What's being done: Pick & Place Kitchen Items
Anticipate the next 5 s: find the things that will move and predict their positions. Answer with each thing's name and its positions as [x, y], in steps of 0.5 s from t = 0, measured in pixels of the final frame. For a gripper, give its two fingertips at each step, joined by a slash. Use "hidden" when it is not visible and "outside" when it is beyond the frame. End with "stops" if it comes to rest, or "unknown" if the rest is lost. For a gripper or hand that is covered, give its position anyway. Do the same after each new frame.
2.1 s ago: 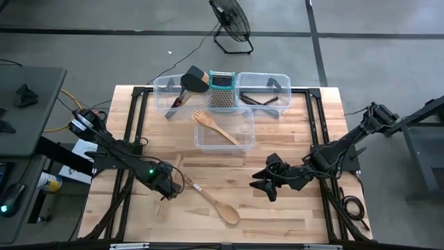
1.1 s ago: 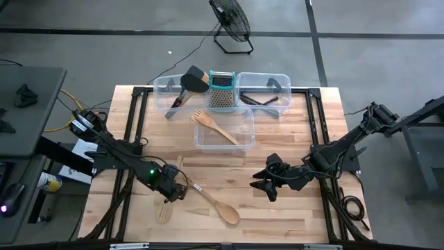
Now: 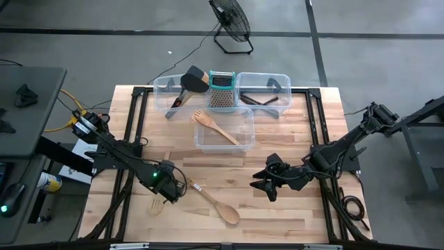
slotted wooden spoon: [160, 185] [161, 185] [163, 185] [165, 185] [167, 188] [172, 196] [179, 198] [189, 195] [198, 192] stops
robot's left gripper: [163, 181]/[172, 185] [158, 179]/[168, 182] [157, 182]/[166, 185] [161, 184]/[163, 185] [162, 186]/[165, 188] [168, 191]/[170, 192] [180, 198]/[181, 201] [188, 197]/[190, 199] [200, 189]/[201, 191] stops
robot's right gripper: [250, 185]/[253, 178] [251, 185]/[253, 178] [252, 187]/[254, 180] [252, 187]/[254, 180] [252, 187]/[254, 180] [252, 187]/[254, 180] [250, 188]/[252, 179] [244, 184]/[243, 172] [231, 184]/[229, 172] [217, 183]/[214, 174] [214, 176]/[213, 172]

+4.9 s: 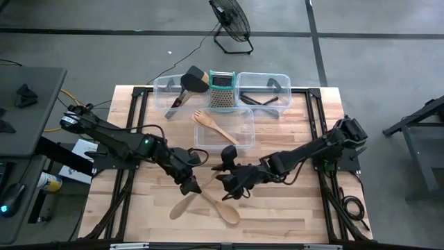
slotted wooden spoon: [197, 192] [198, 190] [213, 184] [234, 158] [241, 130] [228, 124] [224, 124] [222, 124] [223, 127] [225, 123] [224, 111]
robot's left gripper: [200, 189]/[201, 191] [200, 189]/[201, 192] [202, 176]/[203, 180] [203, 148]/[202, 153] [208, 142]/[208, 150] [228, 130]/[230, 145] [232, 119]/[235, 134] [233, 122]/[233, 127] [233, 127]/[234, 128] [232, 122]/[232, 122] [230, 109]/[230, 109]
robot's right gripper: [214, 177]/[212, 170] [217, 179]/[217, 178] [231, 182]/[231, 181] [248, 171]/[249, 170] [259, 148]/[260, 147] [249, 144]/[250, 142] [245, 142]/[245, 141] [244, 141]/[244, 140] [241, 146]/[244, 140] [258, 148]/[263, 137] [268, 142]/[274, 134]

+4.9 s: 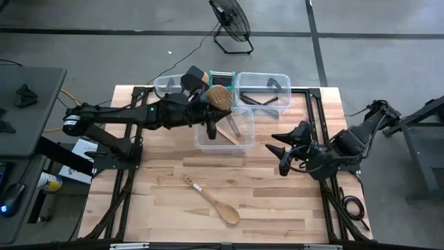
slotted wooden spoon: [225, 111] [221, 110] [219, 107] [221, 114] [222, 118] [223, 121] [221, 123] [218, 125] stops
robot's left gripper: [231, 109]/[231, 109] [226, 108]/[227, 108] [223, 104]/[223, 104] [224, 110]/[224, 110] [225, 114]/[225, 114] [222, 116]/[227, 118] [217, 115]/[222, 118] [211, 120]/[216, 123] [199, 120]/[205, 124] [196, 142]/[197, 150] [195, 160]/[192, 170]
robot's right gripper: [266, 145]/[271, 137] [271, 140]/[277, 133] [270, 142]/[276, 135] [269, 142]/[276, 136] [270, 142]/[276, 136] [270, 143]/[276, 136] [269, 145]/[276, 138] [269, 145]/[275, 138] [268, 146]/[274, 139] [267, 156]/[273, 149] [268, 160]/[273, 153]

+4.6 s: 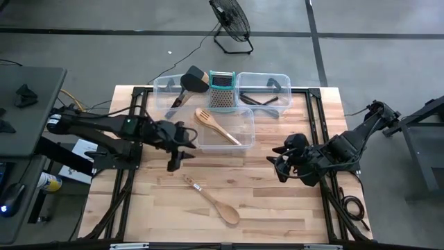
solid wooden spoon: [213, 201] [213, 201] [213, 201] [213, 201] [213, 201] [214, 201] [216, 201] [220, 200] [235, 194] [251, 182] [262, 170]
robot's left gripper: [196, 147]/[195, 155] [195, 163]/[191, 175] [196, 178]/[189, 188] [198, 178]/[191, 187] [196, 180]/[189, 188] [193, 183]/[189, 187] [190, 184]/[187, 187] [194, 187]/[192, 191] [208, 184]/[206, 188] [218, 172]/[217, 177] [232, 164]/[231, 169]
robot's right gripper: [268, 157]/[273, 150] [268, 161]/[272, 154] [266, 164]/[271, 157] [265, 165]/[270, 157] [264, 165]/[269, 158] [264, 165]/[269, 158] [264, 169]/[269, 162] [269, 181]/[272, 172] [279, 191]/[281, 182] [280, 190]/[282, 180] [266, 180]/[270, 169]

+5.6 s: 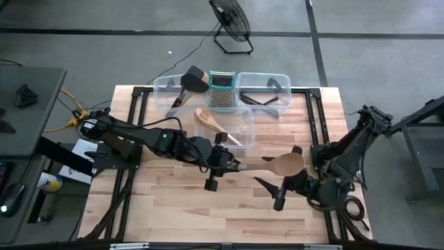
solid wooden spoon: [266, 166] [267, 168] [267, 167] [266, 165] [265, 163] [271, 156] [264, 147] [250, 133] [237, 114] [227, 107] [228, 109]
robot's left gripper: [240, 164]/[239, 170] [243, 168]/[242, 173] [244, 168]/[243, 173] [245, 160]/[243, 171] [243, 153]/[242, 167] [231, 135]/[234, 152] [209, 128]/[214, 142] [186, 119]/[190, 132] [164, 108]/[166, 121] [159, 107]/[162, 120] [161, 111]/[164, 123]
robot's right gripper: [255, 177]/[262, 159] [254, 173]/[258, 158] [256, 167]/[258, 161] [257, 163]/[259, 158] [257, 162]/[259, 157] [259, 158]/[261, 153] [256, 155]/[257, 151] [243, 135]/[244, 132] [235, 116]/[236, 113] [223, 112]/[224, 110] [225, 114]/[227, 112]

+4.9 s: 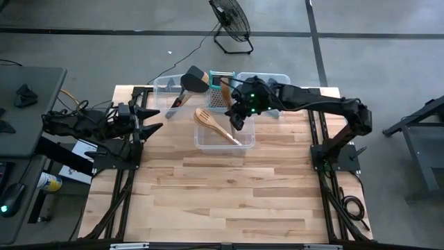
solid wooden spoon: [229, 108] [223, 117] [223, 123] [222, 124] stops
robot's left gripper: [161, 111]/[164, 123] [161, 113]/[164, 125] [161, 113]/[164, 125] [162, 115]/[164, 127] [162, 115]/[164, 127] [162, 115]/[164, 127] [163, 118]/[165, 130] [167, 122]/[169, 134] [168, 125]/[169, 137] [171, 130]/[171, 141] [174, 133]/[174, 143]
robot's right gripper: [226, 112]/[228, 110] [224, 123]/[225, 120] [226, 129]/[227, 127] [226, 131]/[227, 127] [228, 134]/[231, 129] [236, 130]/[239, 124] [241, 148]/[243, 143] [261, 143]/[260, 139] [277, 138]/[276, 134] [285, 133]/[284, 128] [284, 133]/[283, 127]

